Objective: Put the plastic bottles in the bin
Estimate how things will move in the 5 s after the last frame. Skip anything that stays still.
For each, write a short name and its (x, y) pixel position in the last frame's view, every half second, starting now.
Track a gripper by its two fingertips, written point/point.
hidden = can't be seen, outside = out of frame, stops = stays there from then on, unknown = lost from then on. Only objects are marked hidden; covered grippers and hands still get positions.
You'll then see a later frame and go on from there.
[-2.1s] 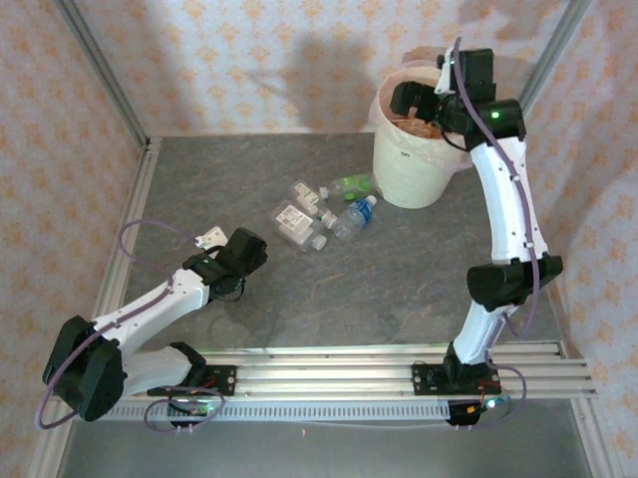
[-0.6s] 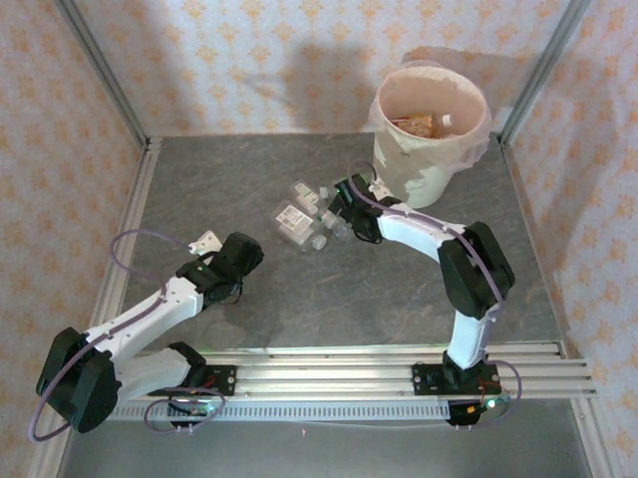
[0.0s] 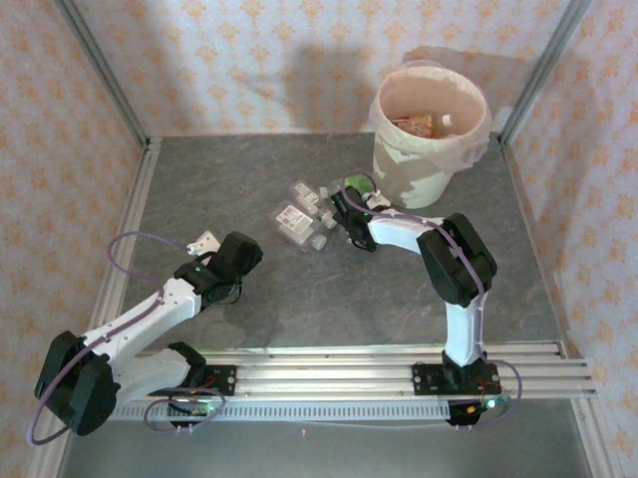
blue-label water bottle: (354, 218) (356, 219) (359, 223) (339, 174) (410, 54) (431, 81) (452, 108) (457, 114) stops
robot's left gripper: (222, 274)/(248, 249) (223, 277)/(246, 250) (230, 280)/(253, 252) (234, 270)/(257, 243) (233, 266)/(257, 240) (230, 267)/(253, 241) (230, 269)/(255, 243) (248, 250)/(274, 227) (274, 218)/(301, 197) (269, 225)/(294, 204) (268, 230)/(290, 211)
robot's right gripper: (347, 215)/(370, 232) (354, 224)/(372, 233) (348, 227)/(367, 233) (327, 180)/(346, 182) (397, 70)/(419, 73) (444, 96)/(469, 97) (450, 95)/(490, 97) (444, 98)/(486, 107) (415, 140)/(450, 147) (425, 144)/(464, 149) (426, 150)/(466, 153)

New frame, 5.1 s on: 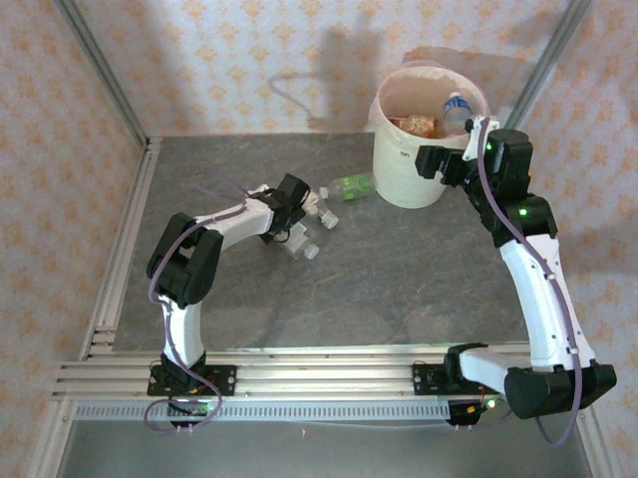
wide square clear bottle with white label: (291, 234) (314, 219) (336, 203) (351, 194) (352, 193) (359, 189) (389, 153) (431, 83) (422, 79) (411, 108) (411, 108)
robot's left gripper: (268, 230)/(290, 213) (284, 209)/(309, 199) (329, 176)/(353, 170) (337, 177)/(359, 170) (338, 176)/(360, 170) (333, 175)/(360, 165) (264, 167)/(291, 150) (250, 187)/(278, 167) (246, 192)/(273, 171) (244, 195)/(271, 173) (259, 206)/(288, 185)
robot's right gripper: (425, 150)/(465, 153) (401, 181)/(434, 180) (352, 208)/(377, 205) (338, 207)/(361, 206) (340, 207)/(353, 206) (344, 206)/(359, 206) (374, 158)/(391, 161) (415, 90)/(430, 101) (403, 70)/(424, 88) (400, 69)/(429, 91) (384, 106)/(418, 113)

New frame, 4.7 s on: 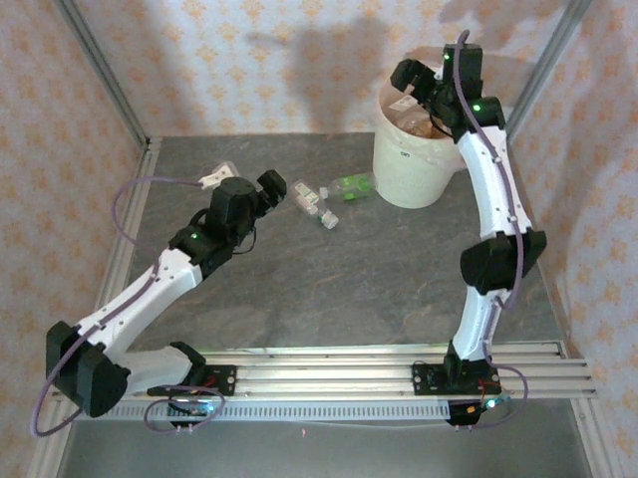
slim clear bottle with white label: (313, 203) (313, 203) (313, 203) (309, 209) (305, 215) (316, 212) (331, 208) (338, 211) (353, 201) (399, 138) (437, 92)
robot's left gripper: (246, 199)/(274, 178) (261, 209)/(289, 187) (283, 196)/(311, 178) (281, 205)/(302, 189) (288, 204)/(303, 194) (310, 180)/(328, 171) (322, 187)/(339, 179) (326, 188)/(342, 179) (297, 185)/(324, 168) (259, 216)/(288, 198) (239, 228)/(266, 207)
robot's right gripper: (399, 74)/(430, 94) (353, 152)/(386, 145) (356, 196)/(389, 192) (364, 192)/(399, 189) (364, 200)/(398, 199) (333, 223)/(358, 223) (321, 211)/(342, 208) (319, 215)/(334, 211) (338, 205)/(355, 203) (378, 118)/(397, 121) (425, 87)/(446, 92)

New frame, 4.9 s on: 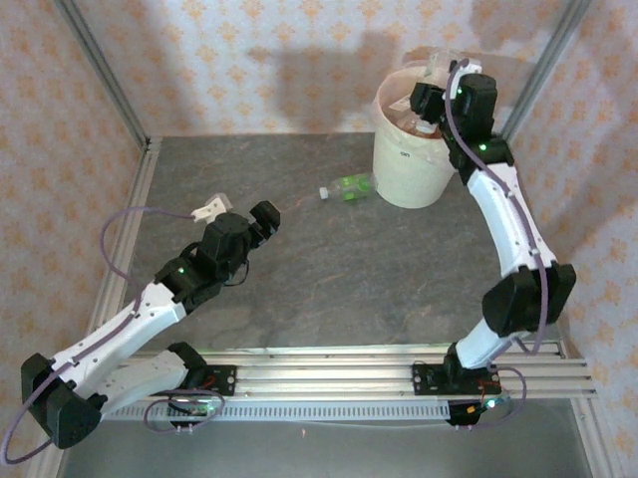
slim clear bottle with white label: (437, 88) (440, 112) (430, 116) stops
green-label bottle: (350, 187) (350, 187) (350, 187) (350, 187) (350, 187) (352, 190) (361, 205) (368, 217) (367, 216) (367, 208) (367, 188)
robot's left gripper: (242, 229)/(269, 207) (236, 227)/(263, 205) (240, 227)/(267, 205) (245, 228)/(272, 206) (240, 232)/(266, 209) (224, 247)/(249, 222) (227, 251)/(252, 226) (238, 251)/(263, 227) (239, 246)/(264, 221) (228, 251)/(252, 226) (228, 253)/(253, 228)
robot's right gripper: (420, 88)/(441, 92) (426, 83)/(458, 85) (431, 73)/(468, 81) (376, 94)/(412, 93) (302, 165)/(325, 142) (317, 192)/(337, 171) (327, 217)/(349, 200) (343, 207)/(377, 202) (359, 188)/(383, 210) (368, 204)/(384, 223) (369, 202)/(382, 214)

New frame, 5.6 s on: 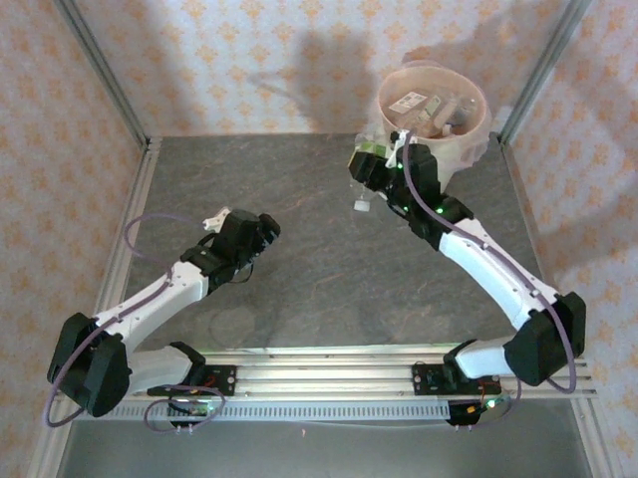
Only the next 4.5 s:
green-label bottle: (368, 164) (398, 115) (414, 87) (408, 93) (403, 99) (399, 103) stops
robot's left gripper: (244, 249)/(270, 226) (249, 245)/(274, 222) (246, 246)/(271, 222) (243, 246)/(268, 222) (243, 248)/(269, 224) (236, 244)/(264, 222) (151, 240)/(183, 217) (168, 239)/(202, 227) (183, 235)/(217, 228) (181, 230)/(215, 222)
robot's right gripper: (356, 158)/(372, 162) (389, 106)/(408, 111) (404, 71)/(422, 76) (401, 60)/(423, 70) (401, 63)/(432, 76) (414, 79)/(451, 93) (451, 189)/(491, 200) (445, 229)/(479, 239) (435, 225)/(468, 233) (431, 213)/(464, 221)

